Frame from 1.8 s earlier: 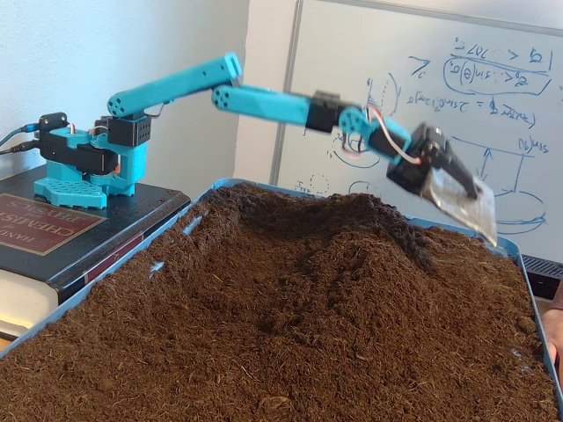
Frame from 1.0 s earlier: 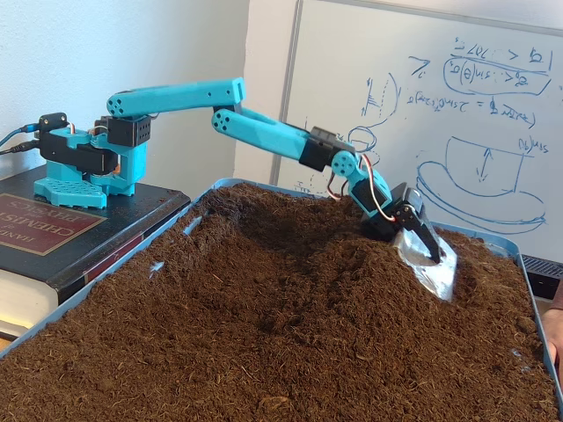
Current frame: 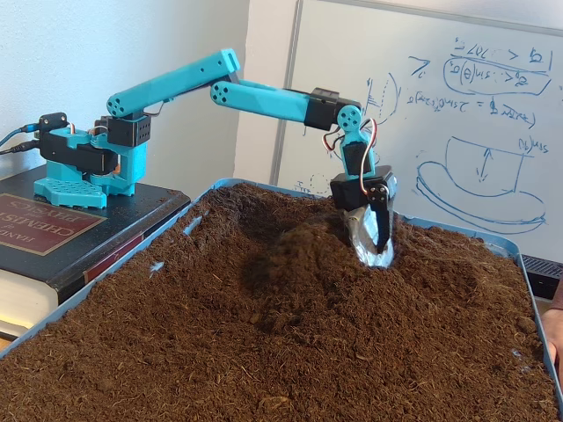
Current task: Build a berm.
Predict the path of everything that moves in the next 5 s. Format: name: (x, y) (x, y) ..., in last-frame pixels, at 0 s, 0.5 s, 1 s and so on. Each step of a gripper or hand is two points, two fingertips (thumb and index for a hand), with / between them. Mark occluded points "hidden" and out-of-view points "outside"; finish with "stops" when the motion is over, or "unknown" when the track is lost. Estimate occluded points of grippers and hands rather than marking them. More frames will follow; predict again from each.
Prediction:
silver scoop blade: (371, 237) (382, 199) (434, 237) (415, 263) (375, 247) (384, 230) (405, 227) (405, 245) (399, 246) (378, 232) (372, 221)
black robot gripper: (379, 253)/(373, 252) (393, 203)/(386, 205) (444, 234)/(437, 239) (428, 264)/(420, 268) (393, 262)/(384, 262) (397, 237)/(390, 239) (416, 226)/(409, 230) (417, 246)/(410, 250) (410, 248)/(403, 251) (389, 238)/(382, 241) (385, 225)/(378, 228)

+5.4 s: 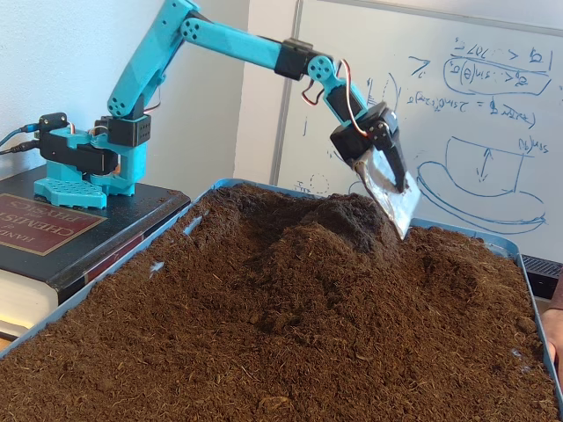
silver scoop blade: (388, 191) (475, 203) (413, 350) (403, 342) (380, 322) (347, 302) (338, 273) (376, 270) (424, 275) (407, 280) (364, 258)
brown soil mound: (325, 271) (325, 271) (325, 271) (325, 271) (323, 271) (315, 269) (310, 268) stops
black robot gripper: (402, 192)/(395, 196) (496, 193)/(488, 202) (435, 348)/(427, 353) (419, 345)/(412, 348) (394, 328)/(387, 330) (360, 311)/(354, 311) (349, 280)/(343, 280) (387, 272)/(381, 275) (437, 271)/(430, 276) (419, 280)/(412, 286) (377, 261)/(370, 265)
human hand: (552, 363)/(561, 390) (552, 363)/(561, 390) (552, 363)/(561, 390) (487, 262)/(476, 286) (417, 241)/(409, 267) (344, 234)/(322, 252) (304, 225)/(276, 237) (389, 245)/(362, 262) (504, 273)/(478, 296) (485, 241)/(464, 251) (509, 345)/(488, 389)

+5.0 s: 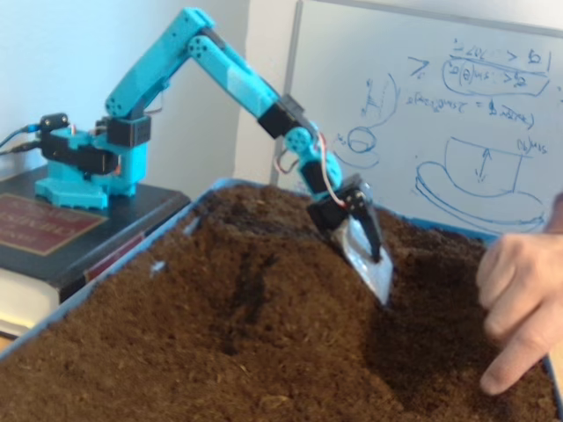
silver scoop blade: (364, 258) (330, 227) (275, 166) (241, 170) (240, 200) (265, 206) (295, 203) (303, 177) (249, 146) (193, 162) (208, 192)
brown soil mound: (306, 266) (304, 266) (304, 266) (304, 266) (306, 266) (309, 266) (316, 267) stops
black robot gripper: (377, 261)/(370, 265) (342, 232)/(335, 234) (286, 176)/(278, 175) (251, 182)/(244, 180) (250, 214)/(243, 212) (277, 221)/(269, 219) (309, 219)/(301, 217) (315, 189)/(307, 189) (258, 155)/(251, 154) (204, 173)/(196, 171) (220, 201)/(212, 200)
human hand: (509, 345)/(488, 389) (552, 317)/(561, 365) (550, 338)/(561, 376) (550, 348)/(561, 380) (551, 351)/(561, 381) (551, 355)/(561, 384) stops

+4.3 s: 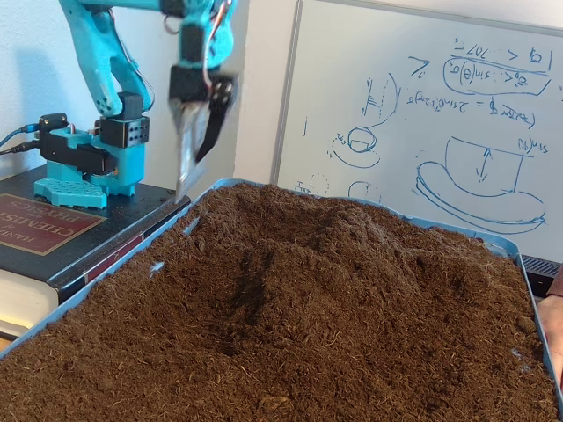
silver scoop blade: (187, 150) (202, 180) (217, 210) (224, 227) (237, 227) (268, 217) (299, 205) (311, 195) (306, 177) (269, 157) (225, 174)
black robot gripper: (197, 163)/(189, 160) (214, 190)/(206, 188) (230, 217)/(222, 216) (235, 232)/(228, 231) (247, 233)/(240, 232) (280, 226)/(272, 224) (312, 216)/(303, 215) (325, 207)/(316, 206) (318, 187)/(310, 186) (277, 165)/(270, 164) (233, 183)/(226, 181)

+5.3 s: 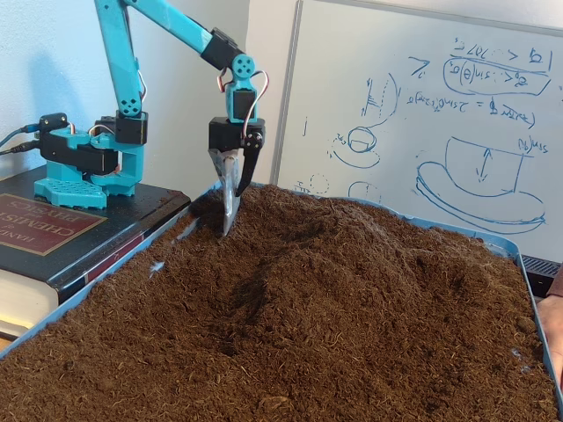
silver scoop blade: (228, 190) (236, 191) (255, 195) (264, 198) (284, 193) (316, 184) (352, 153) (423, 116) (459, 189) (472, 206) (437, 227)
black robot gripper: (238, 197)/(230, 196) (244, 200)/(237, 198) (263, 205)/(256, 202) (274, 209)/(266, 205) (295, 203)/(287, 201) (329, 194)/(321, 192) (362, 156)/(356, 158) (437, 113)/(431, 119) (473, 181)/(467, 189) (486, 197)/(480, 205) (449, 223)/(443, 229)

